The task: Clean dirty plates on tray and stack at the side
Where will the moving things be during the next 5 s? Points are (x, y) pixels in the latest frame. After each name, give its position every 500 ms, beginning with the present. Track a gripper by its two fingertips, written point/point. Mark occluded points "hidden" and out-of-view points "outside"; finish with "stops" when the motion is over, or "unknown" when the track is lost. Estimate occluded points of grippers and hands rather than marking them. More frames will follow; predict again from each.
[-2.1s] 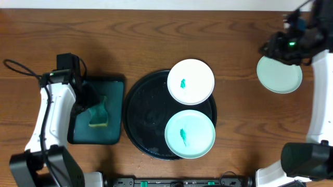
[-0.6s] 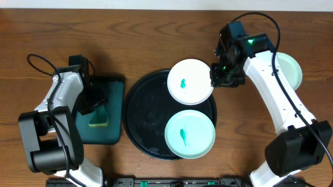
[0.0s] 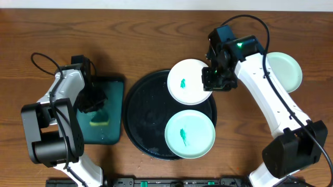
green and yellow sponge: (99, 111) (97, 106) (95, 103) (95, 103) (95, 103) (96, 103) (112, 107) (136, 113) (152, 114) (167, 115) (170, 120)
mint green plate with smear: (190, 134) (190, 134) (190, 134) (188, 135) (178, 139) (161, 128) (160, 122) (161, 120) (162, 119) stops
left gripper: (104, 105)/(94, 111) (99, 101)/(92, 105) (97, 99)/(90, 103) (97, 99)/(90, 103) (97, 99)/(90, 103) (97, 99)/(90, 103) (114, 102)/(108, 106) (139, 107)/(133, 111) (155, 109)/(149, 113) (169, 109)/(164, 114) (171, 115)/(166, 121)
right gripper: (203, 79)/(204, 88) (205, 83)/(207, 93) (208, 121)/(213, 126) (200, 129)/(205, 135) (194, 129)/(198, 133) (178, 121)/(182, 124) (176, 118)/(180, 121) (176, 117)/(180, 120) stops

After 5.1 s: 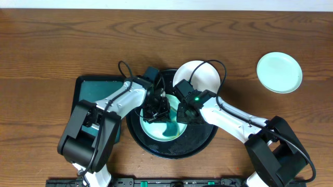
green and yellow sponge: (171, 122) (156, 119) (154, 116) (167, 114) (174, 119) (170, 110) (152, 108) (131, 108) (111, 110) (98, 114) (98, 116)
left gripper: (171, 116)/(165, 122) (157, 114)/(151, 119) (156, 110)/(150, 115) (169, 109)/(164, 114) (175, 113)/(170, 119) (170, 106)/(165, 111) (153, 104)/(147, 109) (133, 104)/(127, 109) (115, 105)/(107, 109) (102, 107)/(93, 113) (104, 104)/(90, 113)

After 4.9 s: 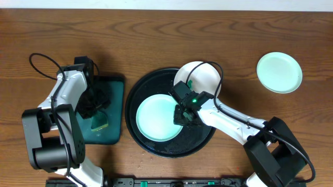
mint green plate with smear: (160, 118) (157, 116) (165, 110) (174, 105) (164, 105) (184, 102) (166, 116) (136, 95) (118, 81) (106, 75) (99, 73)
left gripper: (104, 107)/(93, 114) (105, 98)/(86, 113) (104, 100)/(86, 114) (104, 100)/(86, 114) (104, 100)/(86, 114) (105, 97)/(86, 111) (74, 100)/(57, 124) (65, 106)/(47, 138) (58, 108)/(44, 142) (54, 110)/(42, 145) (54, 110)/(42, 145)
right gripper: (175, 118)/(178, 122) (174, 116)/(177, 119) (185, 112)/(188, 116) (198, 109)/(201, 112) (190, 106)/(194, 109) (206, 105)/(208, 110) (186, 112)/(189, 115) (157, 87)/(160, 91) (134, 75)/(138, 79) (117, 70)/(121, 75) (107, 64)/(111, 69)

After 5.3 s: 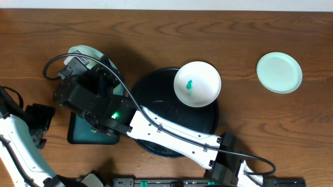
mint green plate with smear: (96, 72) (96, 72) (98, 74) (100, 77) (104, 78) (132, 69) (197, 44) (272, 55) (287, 76) (283, 77) (284, 74)
left gripper: (55, 110)/(43, 145) (55, 110)/(43, 145) (55, 110)/(43, 144) (55, 110)/(43, 145) (55, 110)/(44, 145) (61, 107)/(48, 140) (75, 100)/(57, 128) (95, 94)/(77, 114) (101, 93)/(83, 111) stops
right gripper: (101, 61)/(105, 66) (101, 60)/(105, 66) (100, 62)/(105, 67) (101, 66)/(106, 71) (103, 70)/(108, 75) (137, 63)/(141, 67) (218, 37)/(219, 42) (295, 54)/(298, 59) (307, 78)/(309, 83) (301, 80)/(304, 85) (301, 77)/(303, 82)

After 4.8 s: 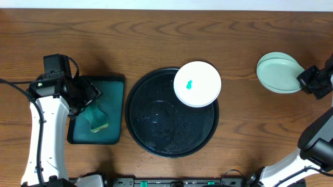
green and yellow sponge: (97, 116) (97, 116) (97, 116) (97, 116) (98, 117) (98, 117) (99, 115) (99, 113) (100, 109) (101, 105) (114, 102)
mint green plate with smear: (281, 75) (283, 72) (278, 69) stops
white plate: (197, 84) (197, 84) (197, 84) (197, 84) (197, 84) (197, 84) (197, 84) (197, 83) (196, 80) (195, 77) (183, 87)
left gripper: (101, 94)/(83, 111) (101, 94)/(83, 111) (101, 94)/(83, 111) (102, 96)/(84, 112) (103, 101)/(87, 115) (104, 107)/(90, 118) (103, 107)/(93, 116) (103, 106)/(94, 113) (104, 103)/(95, 110) (105, 101)/(96, 107) (118, 99)/(110, 104)
right gripper: (298, 78)/(301, 82) (298, 76)/(301, 80) (290, 69)/(295, 77) (274, 66)/(280, 76) (252, 70)/(256, 79) (231, 74)/(231, 81) (226, 76)/(225, 83) (223, 77)/(223, 84) (219, 77)/(218, 83) (214, 78)/(213, 83) (201, 85)/(202, 90)

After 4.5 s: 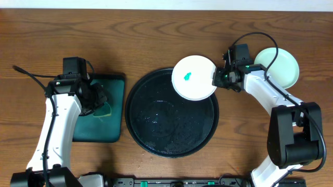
green and yellow sponge: (101, 105) (114, 102) (127, 99) (144, 98) (165, 101) (177, 103) (165, 105) (151, 103) (151, 101) (151, 98) (149, 102)
white plate: (195, 77) (183, 87) (171, 97) (164, 103) stops
left gripper: (105, 101)/(96, 107) (118, 99)/(110, 104) (131, 96)/(124, 101) (148, 95)/(141, 101) (167, 98)/(161, 103) (177, 101)/(172, 106) (166, 102)/(161, 107) (152, 99)/(146, 105) (153, 98)/(147, 102) (154, 96)/(147, 99) (154, 99)/(146, 101)
right gripper: (214, 78)/(213, 83) (201, 85)/(202, 90) (189, 92)/(190, 97) (181, 97)/(182, 102) stops

